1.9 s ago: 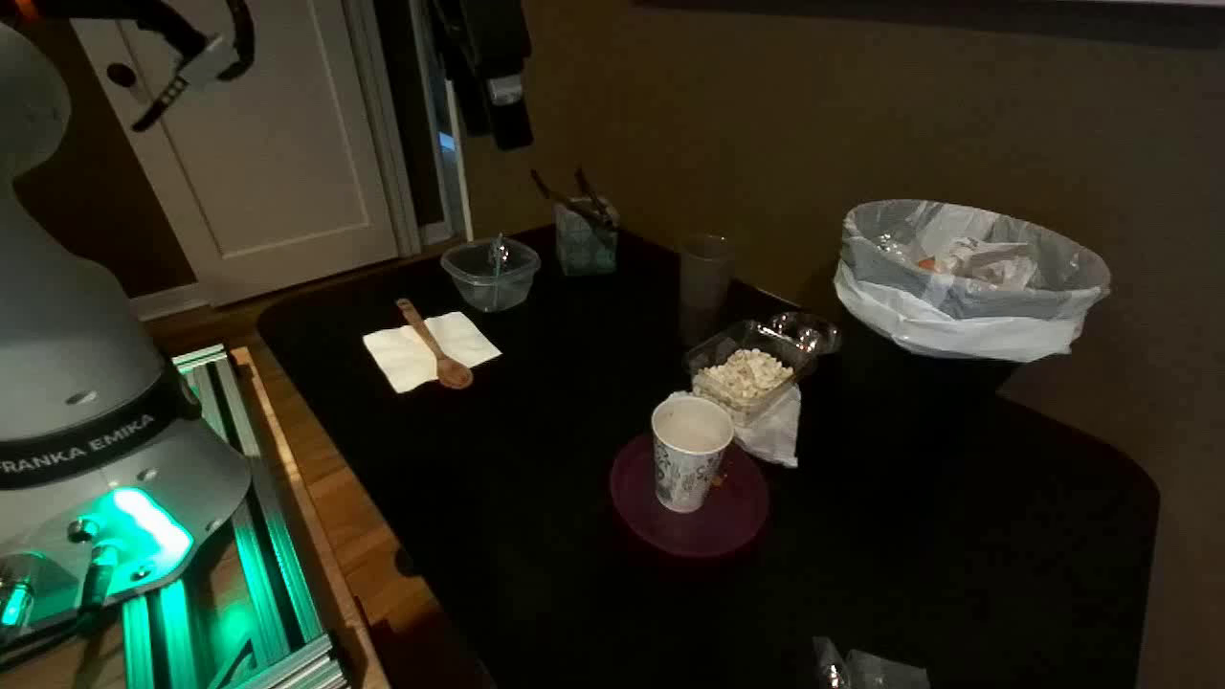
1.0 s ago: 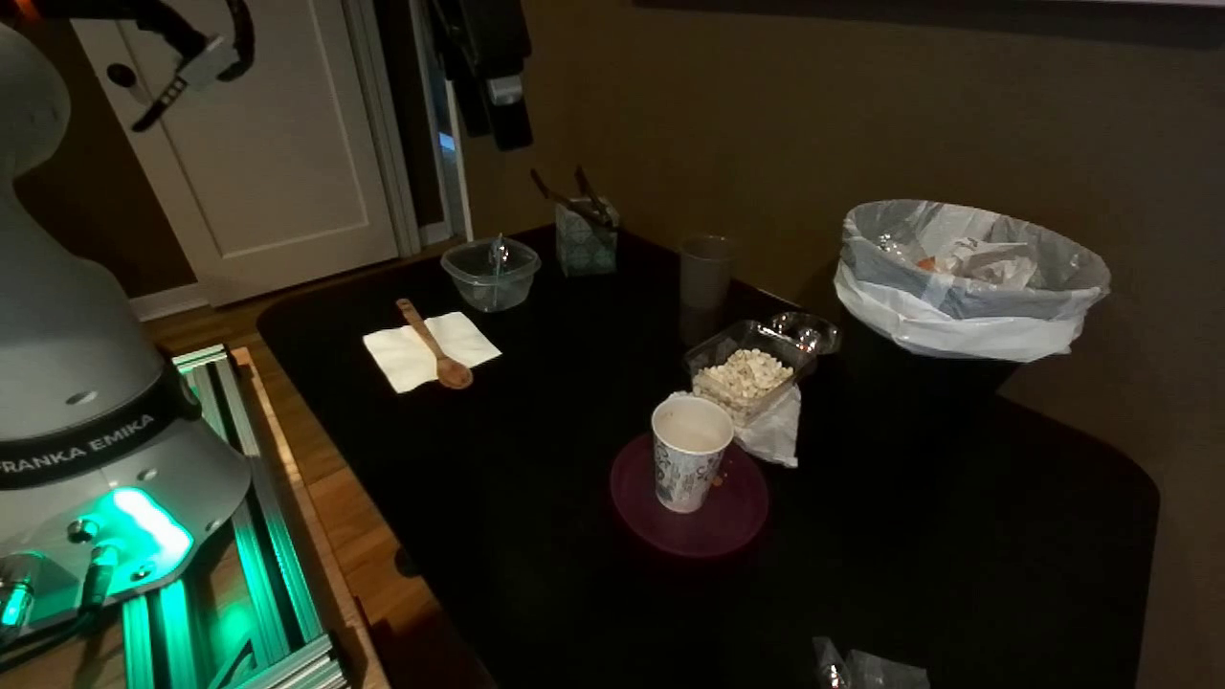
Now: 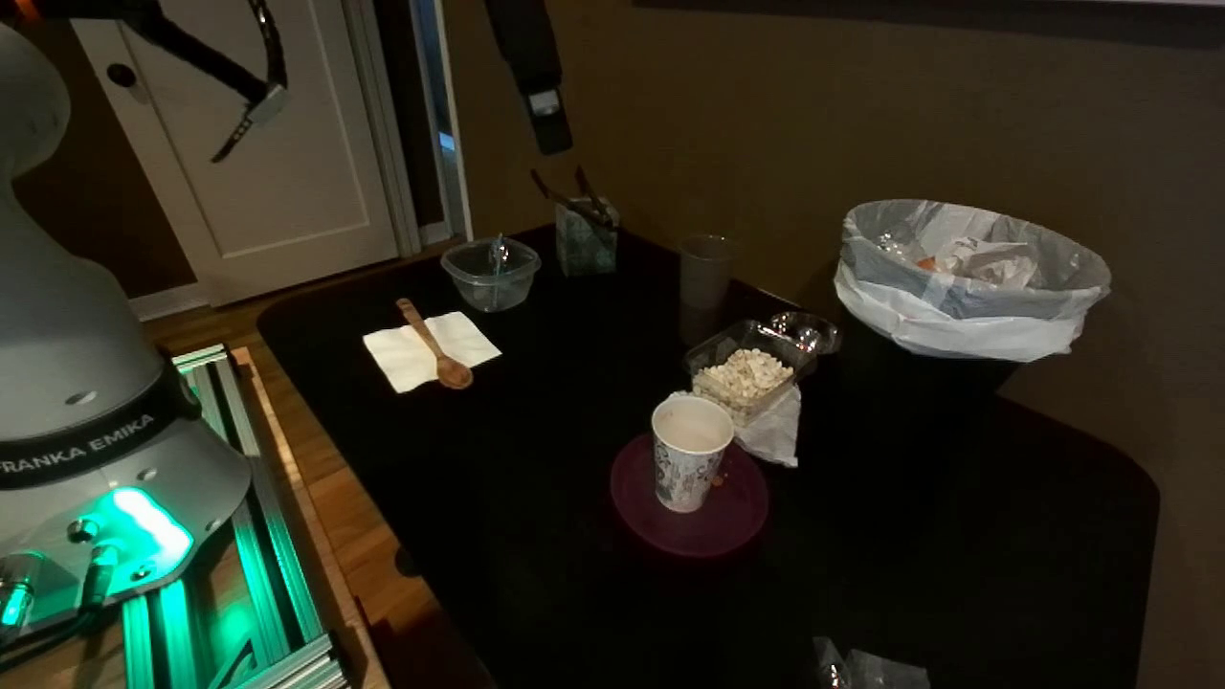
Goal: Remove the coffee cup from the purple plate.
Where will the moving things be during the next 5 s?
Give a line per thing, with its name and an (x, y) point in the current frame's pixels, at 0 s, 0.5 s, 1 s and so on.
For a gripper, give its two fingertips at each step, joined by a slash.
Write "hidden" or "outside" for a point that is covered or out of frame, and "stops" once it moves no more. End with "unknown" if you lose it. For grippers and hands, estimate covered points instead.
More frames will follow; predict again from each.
white patterned paper coffee cup: (689, 452) (689, 452) (689, 452) (689, 452) (689, 452) (689, 452) (689, 452) (689, 453) (675, 455) (690, 424) (718, 391)
gripper: (561, 152)/(548, 130) (629, 246)/(615, 223) (637, 246)/(618, 222) (684, 374)/(645, 328) (696, 401)/(659, 352) (689, 458)/(667, 397) (730, 501)/(710, 432) (721, 522)/(701, 461) (683, 501)/(677, 483) (688, 447)/(687, 444) (715, 389)/(715, 386)

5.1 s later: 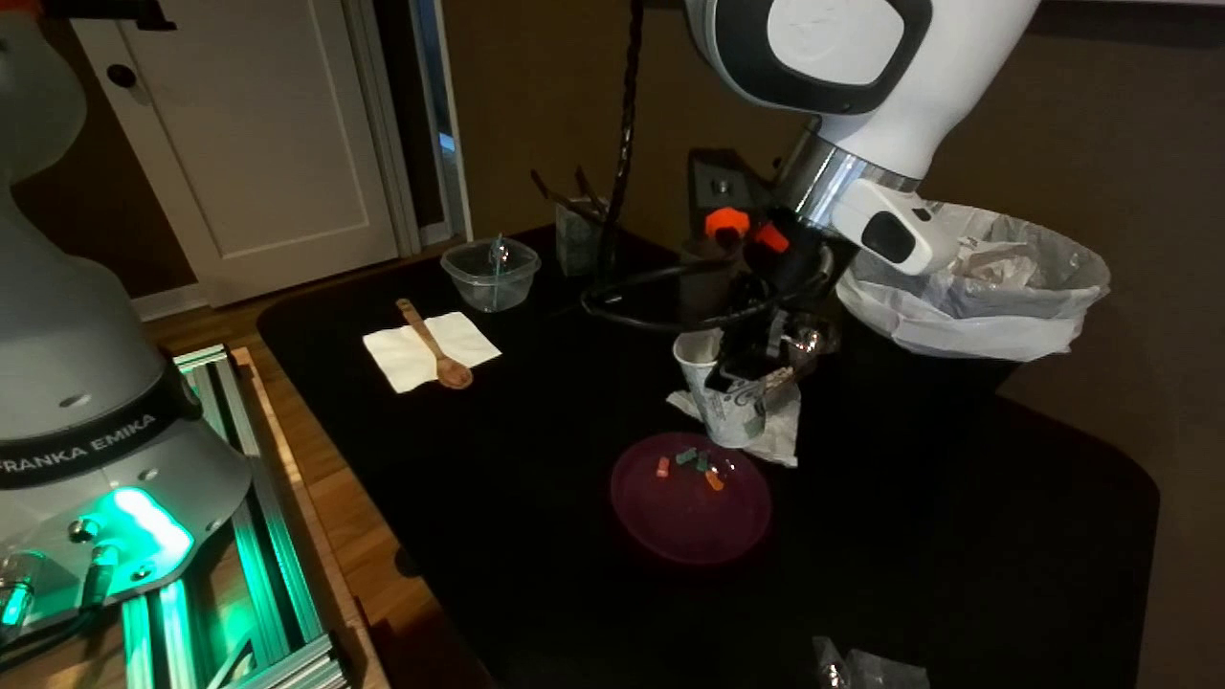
white patterned paper coffee cup: (722, 387) (724, 383) (734, 356) (753, 347) (808, 383) (798, 423) (830, 418) (848, 421) (856, 432) (890, 452) (898, 473)
gripper: (714, 390)/(714, 387) (714, 392)/(714, 390) (722, 363)/(722, 361) (742, 351)/(742, 348) (795, 374)/(796, 372) (789, 426)/(790, 424) (813, 422)/(814, 420) (863, 414)/(864, 412) (851, 433)/(852, 431) (878, 461)/(879, 458) (885, 483)/(886, 481)

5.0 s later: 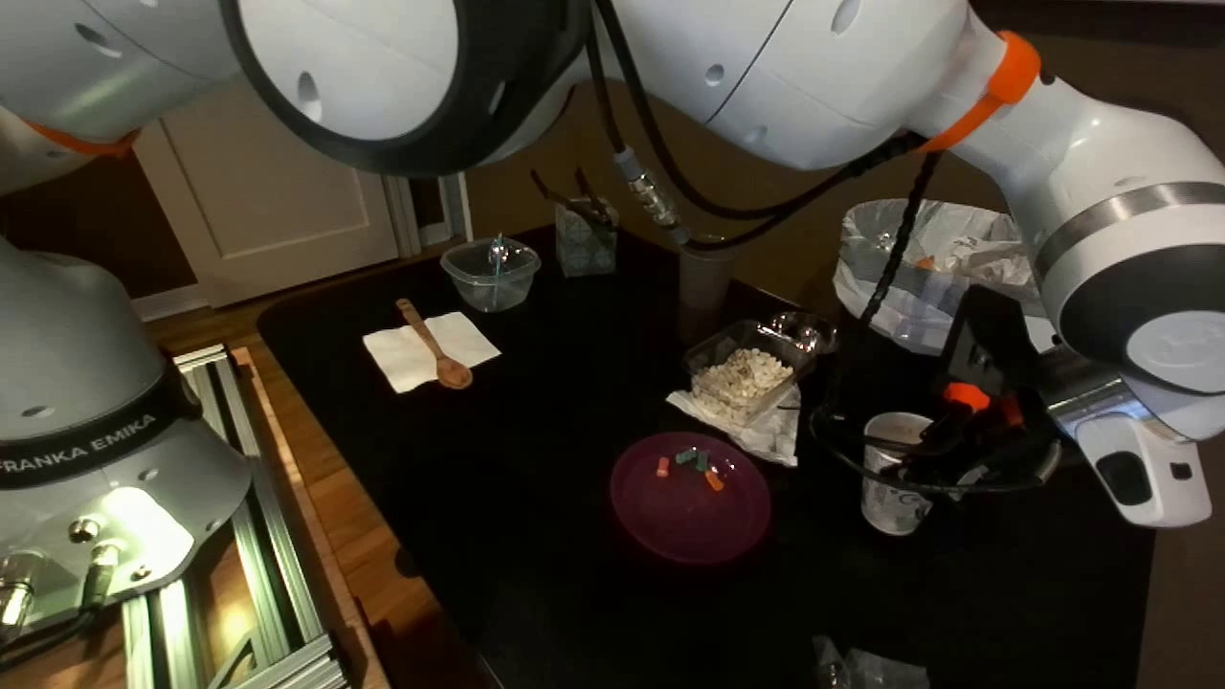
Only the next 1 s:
gripper: (885, 483)/(886, 481) (871, 493)/(874, 485) (882, 507)/(896, 464)

